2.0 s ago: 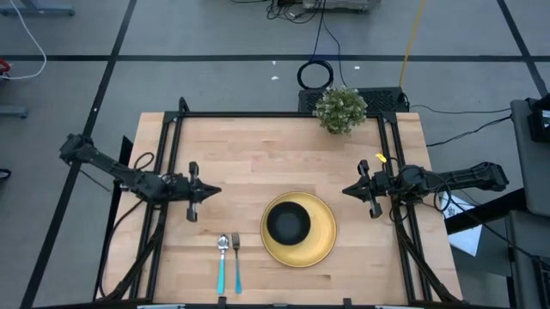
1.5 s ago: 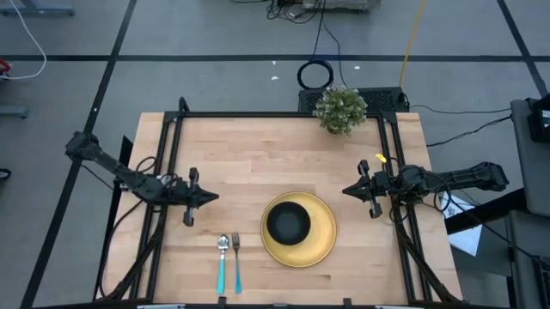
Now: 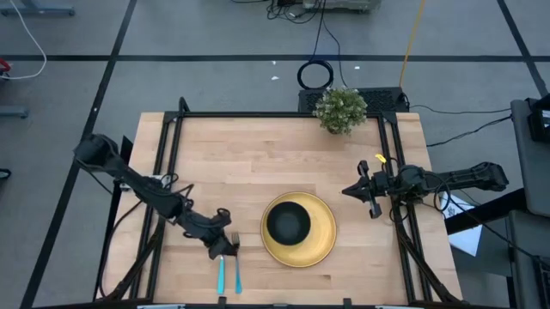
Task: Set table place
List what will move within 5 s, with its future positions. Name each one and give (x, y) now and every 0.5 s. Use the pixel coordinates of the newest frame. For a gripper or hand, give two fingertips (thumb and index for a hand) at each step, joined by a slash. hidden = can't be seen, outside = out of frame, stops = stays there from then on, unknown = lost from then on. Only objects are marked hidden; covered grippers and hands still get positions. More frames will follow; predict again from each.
fork with turquoise handle: (237, 263) (241, 263) (245, 263) (247, 263) (247, 263) (247, 263) (247, 263) (246, 261) (251, 246) (252, 216) (246, 188)
robot's left gripper: (235, 252)/(236, 256) (232, 261)/(236, 265) (230, 258)/(236, 262) (238, 252)/(243, 256) (248, 256)/(253, 262) (246, 254)/(251, 261) (246, 252)/(253, 258) (250, 253)/(250, 254) (258, 241)/(258, 241) (256, 213)/(256, 213) (259, 177)/(260, 177)

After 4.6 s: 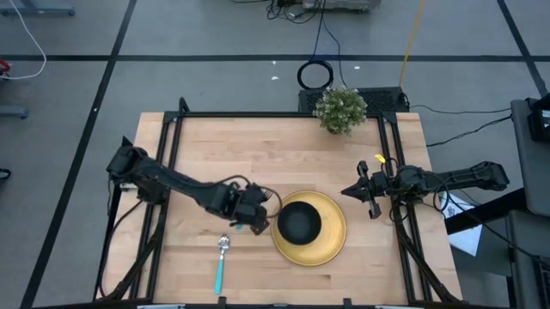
fork with turquoise handle: (253, 209) (245, 183) (233, 183) (223, 182) (224, 174) (227, 170) (236, 166) (244, 163) (250, 164) (255, 166) (258, 170)
robot's left gripper: (259, 206)/(259, 206) (255, 175)/(255, 175) (242, 192)/(242, 193) (230, 184)/(230, 185) (229, 174)/(229, 175) (231, 170)/(231, 170) (242, 159)/(242, 159) (249, 162)/(249, 162) (260, 157)/(260, 157) (259, 165)/(259, 166) (262, 171)/(262, 171)

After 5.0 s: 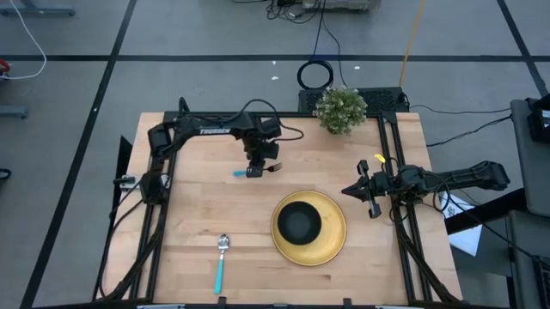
human hand: outside outside outside outside outside outside outside outside outside (49, 62)/(53, 70) (53, 45)/(57, 52)
robot's left gripper: (262, 171)/(262, 171) (259, 170)/(259, 171) (260, 171)/(260, 171) (255, 175)/(255, 175) (256, 174)/(255, 175) (256, 174)/(255, 175) (257, 171)/(257, 178) (252, 163)/(252, 173) (253, 150)/(253, 155) (246, 144)/(246, 144) (237, 157)/(237, 157)

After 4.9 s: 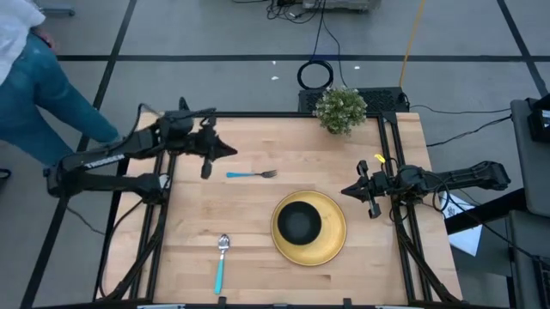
robot's left gripper: (238, 152)/(238, 153) (229, 167)/(229, 167) (225, 174)/(225, 174) stops
robot's right gripper: (342, 191)/(342, 191) (342, 191)/(342, 191) (342, 191)/(342, 191) (338, 179)/(338, 179) (327, 160)/(327, 160) (307, 143)/(307, 143) (289, 138)/(289, 138) (274, 143)/(274, 143) (266, 154)/(266, 154) (262, 163)/(262, 163) (255, 165)/(255, 156)

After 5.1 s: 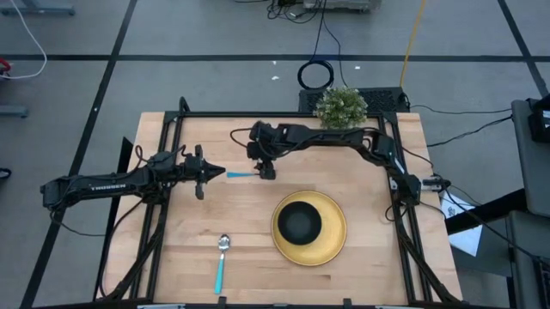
fork with turquoise handle: (252, 174) (252, 174) (252, 174) (252, 174) (252, 175) (252, 176) (258, 175) (260, 173) (265, 171) (270, 168) (275, 165)
robot's right gripper: (255, 167)/(254, 157) (255, 172)/(254, 164) (254, 178)/(253, 170) (254, 179)/(253, 171) (253, 178)/(253, 175) (255, 178)/(255, 177) (259, 174)/(259, 174) (262, 172)/(262, 172) (261, 167)/(261, 167) (268, 163)/(268, 163) (279, 163)/(279, 163)

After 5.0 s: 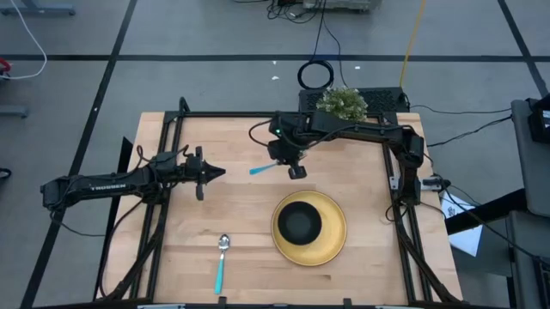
fork with turquoise handle: (275, 165) (283, 168) (302, 172) (320, 178) (332, 187) (340, 203) (343, 216) (337, 225) (329, 231) (326, 233) (323, 233)
robot's right gripper: (279, 163)/(279, 163) (286, 164)/(286, 164) (307, 170)/(307, 170) (322, 176)/(322, 176) (335, 186)/(335, 186) (344, 202)/(344, 202) (345, 212)/(345, 212) (336, 219)/(336, 219) (329, 225)/(329, 225) (326, 229)/(326, 229) (323, 229)/(323, 229)

